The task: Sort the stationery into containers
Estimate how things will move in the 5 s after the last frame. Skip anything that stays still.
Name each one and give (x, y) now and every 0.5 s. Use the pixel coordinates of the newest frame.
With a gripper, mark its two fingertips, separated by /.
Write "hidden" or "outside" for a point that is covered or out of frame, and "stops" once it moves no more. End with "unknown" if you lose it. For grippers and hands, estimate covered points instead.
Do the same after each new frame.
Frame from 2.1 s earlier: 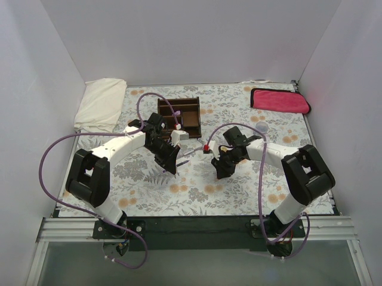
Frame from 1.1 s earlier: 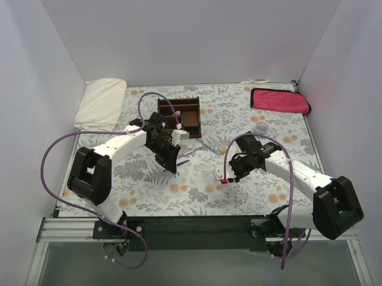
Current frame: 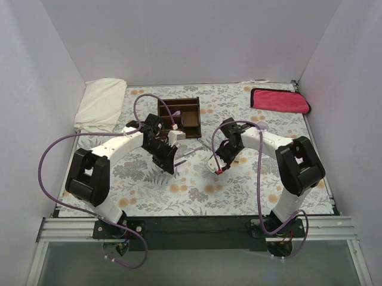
purple pen: (174, 166) (173, 166) (173, 166) (172, 166) (175, 164) (179, 164) (183, 165) stops
robot's left gripper: (172, 172)/(174, 173) (172, 173)/(173, 174) (172, 173)/(173, 173) (172, 172)/(173, 173) (173, 172)/(174, 172) (179, 171)/(179, 172) (180, 171)/(181, 172) stops
robot's right gripper: (218, 165)/(214, 161) (219, 170)/(213, 166) (218, 170)/(214, 167) (217, 171)/(214, 169) (217, 169)/(217, 169) (215, 154)/(215, 154) (211, 160)/(211, 160) (207, 157)/(207, 157) (207, 158)/(207, 158) (203, 158)/(203, 158) (202, 158)/(202, 158)

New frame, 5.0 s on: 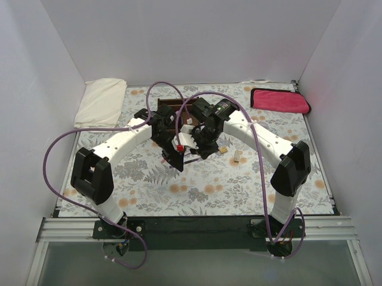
robot's right gripper: (202, 158)/(202, 158) (200, 160)/(200, 160) (202, 160)/(202, 160) (202, 158)/(202, 158) (201, 159)/(201, 159) (197, 163)/(197, 163) (190, 162)/(189, 161) (218, 167)/(219, 144) (243, 193)/(238, 170) (241, 183)/(245, 160) (244, 160)/(260, 143)

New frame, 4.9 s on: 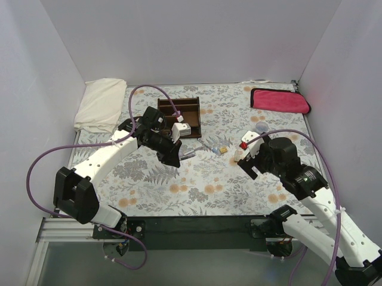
purple pen: (181, 159) (180, 155) (183, 133) (185, 103) (189, 98) (189, 98) (189, 98) (184, 102) (175, 123) (171, 149) (174, 136)
robot's left gripper: (179, 165)/(180, 166) (178, 163)/(178, 165) (181, 136)/(182, 137) (188, 111)/(189, 111) (192, 102)/(193, 102) (192, 102)/(193, 102) (192, 103)/(193, 104) (184, 104)/(186, 104) (173, 134)/(174, 136) (168, 157)/(169, 158) (172, 139)/(173, 140)
robot's right gripper: (244, 164)/(258, 147) (245, 154)/(262, 137) (229, 133)/(244, 125) (204, 94)/(211, 88) (195, 95)/(201, 92) (187, 96)/(192, 93) (187, 93)/(191, 90) (201, 107)/(208, 100) (233, 136)/(247, 122) (243, 146)/(256, 130) (214, 130)/(226, 118)

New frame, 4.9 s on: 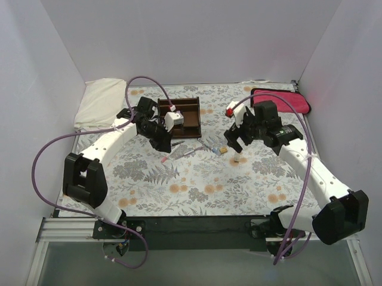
purple pen: (171, 145) (182, 109) (186, 104) (188, 102) (190, 98) (190, 95) (186, 99) (180, 93) (178, 91) (182, 98) hidden
robot's left gripper: (170, 150)/(171, 152) (183, 112)/(185, 113) (189, 109)/(190, 109) (192, 105)/(194, 105) (194, 104)/(195, 105) (191, 104)/(197, 105) (118, 96)/(137, 95) (118, 113)/(135, 110) (118, 118)/(135, 114) (118, 117)/(135, 114) (121, 118)/(137, 115)
robot's right gripper: (228, 144)/(240, 128) (195, 110)/(204, 111) (191, 94)/(199, 97) (190, 95)/(196, 97) (190, 94)/(191, 94) (187, 91)/(187, 91) (185, 93)/(185, 93) (177, 90)/(177, 90) (176, 85)/(176, 85) (180, 94)/(180, 94) (182, 101)/(186, 97)

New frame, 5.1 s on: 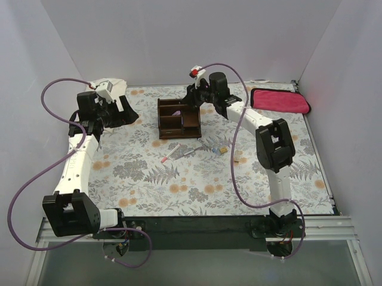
white marker with pink cap: (171, 153) (171, 153) (171, 153) (171, 153) (171, 153) (171, 153) (171, 147) (171, 118) (181, 82) (175, 90) (169, 99)
robot's left gripper: (121, 118)/(137, 115) (109, 118)/(127, 114) (104, 125)/(124, 122) (102, 130)/(122, 126) (105, 131)/(124, 127) (107, 131)/(125, 127) (107, 132)/(126, 128) (106, 128)/(125, 125) (111, 127)/(128, 122) (107, 130)/(124, 124) (106, 132)/(123, 127)
robot's right gripper: (183, 99)/(188, 95) (180, 125)/(179, 116) (170, 162)/(166, 158) (171, 163)/(167, 160) (168, 159)/(165, 156) (167, 158)/(165, 157) (167, 158)/(166, 157) (164, 133)/(164, 132) (181, 69)/(182, 68) (170, 78)/(171, 77) (163, 105)/(164, 104)

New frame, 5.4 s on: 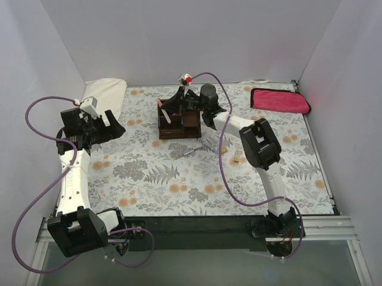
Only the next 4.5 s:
white marker with pink cap: (164, 111) (164, 112) (164, 119) (164, 100) (166, 81) (169, 89) (169, 92) hidden hidden hidden
robot's right gripper: (161, 106)/(161, 105) (160, 106)/(160, 105) (161, 117)/(161, 116) (161, 103)/(161, 102) (164, 68)/(165, 67) (166, 86)/(166, 85) (168, 90)/(168, 89) (173, 104)/(177, 98) (177, 111)/(175, 100) (182, 158)/(177, 152)

